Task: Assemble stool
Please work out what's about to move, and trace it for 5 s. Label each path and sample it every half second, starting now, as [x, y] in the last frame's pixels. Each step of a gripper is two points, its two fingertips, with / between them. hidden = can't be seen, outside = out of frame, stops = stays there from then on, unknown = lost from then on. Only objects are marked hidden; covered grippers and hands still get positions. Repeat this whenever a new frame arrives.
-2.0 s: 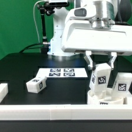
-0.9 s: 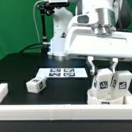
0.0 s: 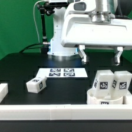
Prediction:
gripper: [89, 64]/[113, 65] [90, 67]/[113, 68] [92, 66]/[116, 64] [93, 68]/[115, 65] [92, 71]/[109, 66] [95, 74]/[102, 68] [99, 77]/[97, 70] [102, 80]/[98, 72] [100, 78]/[98, 74] [98, 78]/[99, 75] [95, 78]/[102, 75]

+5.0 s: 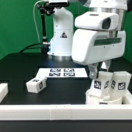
white stool leg with markers: [101, 85] [101, 86] [101, 86] [100, 86] [99, 86] [99, 86] [99, 86] [98, 86] [97, 86] [97, 87] [96, 87]
white stool leg with markers: [119, 86] [121, 86] [122, 87] stops
gripper: [95, 78]/[102, 75] [94, 77]/[104, 76] [95, 76]/[107, 77] [95, 76]/[108, 78] [94, 77]/[106, 78] [98, 76]/[107, 79] [99, 76]/[106, 80] [94, 70]/[111, 75] [91, 72]/[113, 74] [90, 72]/[116, 72] [89, 73]/[113, 71]

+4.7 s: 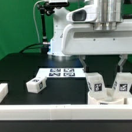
white stool leg with markers: [96, 87] [96, 87] [96, 87] [96, 87] [96, 87] [96, 87] [95, 87] [94, 88] [95, 87] [96, 87] [98, 87]
white stool leg with markers: [122, 87] [122, 87] [122, 87] [122, 87] [122, 87] [122, 87] [121, 87] [120, 88] stops
round white stool seat: [106, 99] [106, 99] [106, 99] [106, 99] [106, 99] [106, 99] [105, 100] [104, 100] stops
gripper: [89, 72]/[115, 72] [90, 75]/[111, 72] [93, 78]/[106, 74] [94, 79]/[99, 74] [96, 80]/[94, 74] [99, 82]/[94, 75] [97, 80]/[95, 77] [93, 80]/[95, 77] [91, 79]/[99, 77] [91, 78]/[103, 78] [92, 77]/[105, 78]

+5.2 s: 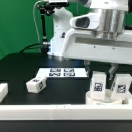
white stool leg with markers: [98, 87] [101, 87] [106, 86] [109, 86] [114, 87] [119, 87] [121, 87] [118, 86] stops
white stool leg with markers: [120, 88] [123, 87] [121, 83] [118, 81] [112, 80] [104, 80] [103, 79] [100, 80] stops
round white stool seat: [104, 100] [107, 100] [106, 98] [105, 98] [105, 98] [106, 99] [106, 97] [104, 98] stops
gripper: [93, 77]/[106, 78] [98, 76]/[110, 79] [103, 76]/[113, 79] [107, 76]/[115, 80] [112, 76]/[116, 80] [121, 77]/[120, 80] [125, 76]/[123, 80] [125, 75]/[122, 81] [102, 71]/[103, 77] [102, 72]/[105, 78] [69, 74]/[78, 79]

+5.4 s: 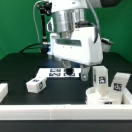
gripper: [70, 75]/[83, 79] [56, 77]/[79, 79] [50, 78]/[74, 78] [18, 77]/[40, 78] [17, 77]/[38, 79] [15, 77]/[33, 79] [18, 78]/[37, 80] [21, 77]/[38, 79] [22, 80]/[39, 82] [23, 86]/[41, 88] [24, 86]/[41, 89]

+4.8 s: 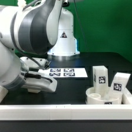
white stool leg with markers: [37, 84] [35, 84] [39, 76] [47, 65] [51, 67] [56, 69] [61, 71] [70, 71] [82, 71] [89, 73] [91, 75]
gripper: [24, 86]/[41, 89] [27, 87]/[36, 88] [26, 84]/[36, 86] [42, 66]/[52, 68] [38, 70]/[49, 72] [47, 69]/[58, 70] [55, 68]/[67, 68] [61, 67]/[74, 67] [81, 65]/[94, 65] [81, 65]/[94, 65] [86, 66]/[99, 66]

